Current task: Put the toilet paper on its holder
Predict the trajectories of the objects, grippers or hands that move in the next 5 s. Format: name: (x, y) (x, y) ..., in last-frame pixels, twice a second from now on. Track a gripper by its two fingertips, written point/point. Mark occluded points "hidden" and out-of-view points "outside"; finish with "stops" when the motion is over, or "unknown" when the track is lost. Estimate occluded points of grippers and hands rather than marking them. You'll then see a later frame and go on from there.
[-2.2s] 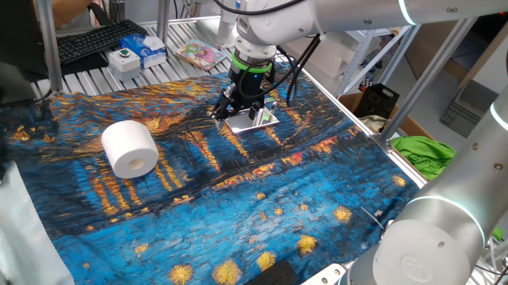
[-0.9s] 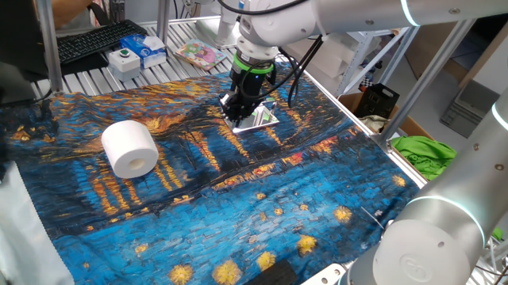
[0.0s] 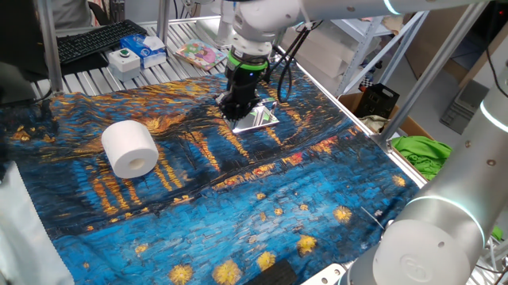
gripper: (231, 129)/(231, 129) (217, 132)/(217, 132) (198, 134)/(198, 134) (186, 136)/(186, 136) (186, 135)/(186, 135) (186, 135)/(186, 135) (186, 135)/(186, 135) (186, 135)/(186, 135) (186, 135)/(186, 135) (172, 133)/(172, 133) (156, 131)/(156, 131)

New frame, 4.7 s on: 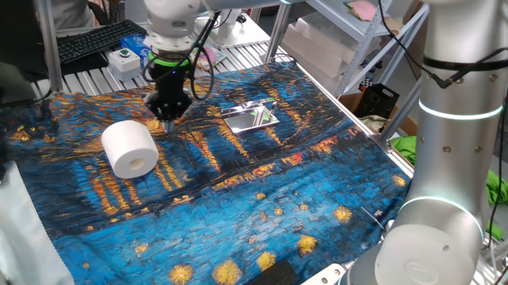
gripper: (167, 131)/(167, 131) (148, 130)/(148, 130) (138, 129)/(138, 129) (134, 129)/(134, 129) (135, 128)/(135, 128) (134, 127)/(134, 127) (135, 128)/(135, 128) (130, 126)/(130, 126) (124, 125)/(124, 125) stops

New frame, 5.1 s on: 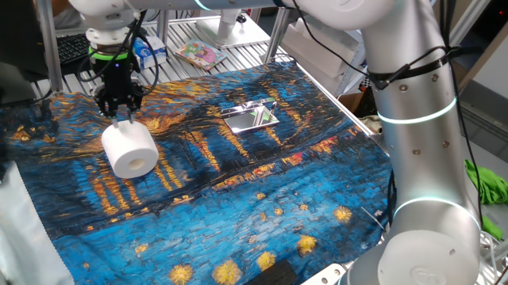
gripper: (119, 128)/(128, 125) (110, 128)/(136, 120) (107, 131)/(144, 120) (111, 136)/(148, 125) (112, 139)/(150, 130) (111, 141)/(149, 134) (110, 144)/(148, 137) (110, 147)/(147, 140) (111, 148)/(146, 140) stops

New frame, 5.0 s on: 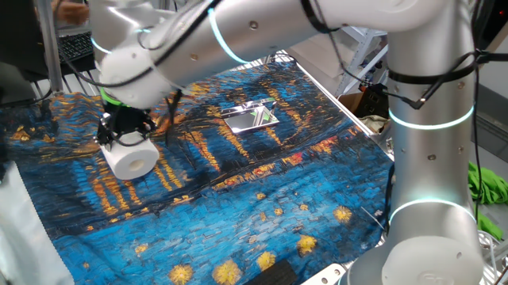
white toilet paper roll: (129, 152) (129, 150) (134, 143) (144, 134) (155, 125) (162, 121) (164, 120) stops
gripper: (110, 149)/(142, 140) (111, 146)/(143, 138) (115, 137)/(148, 133) (122, 125)/(156, 125) (136, 115)/(170, 118) (146, 109)/(177, 115) stops

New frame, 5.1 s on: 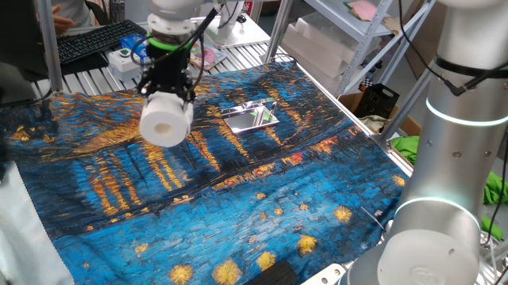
white toilet paper roll: (166, 119) (185, 115) (201, 112) (214, 109) (221, 108) (220, 107) (219, 107) (219, 107) (219, 106) (226, 106) (232, 105)
gripper: (147, 109)/(180, 113) (161, 104)/(194, 109) (183, 101)/(215, 104) (200, 97)/(230, 100) (205, 98)/(235, 100) (204, 96)/(234, 100) (204, 95)/(234, 101) (205, 94)/(234, 102) stops

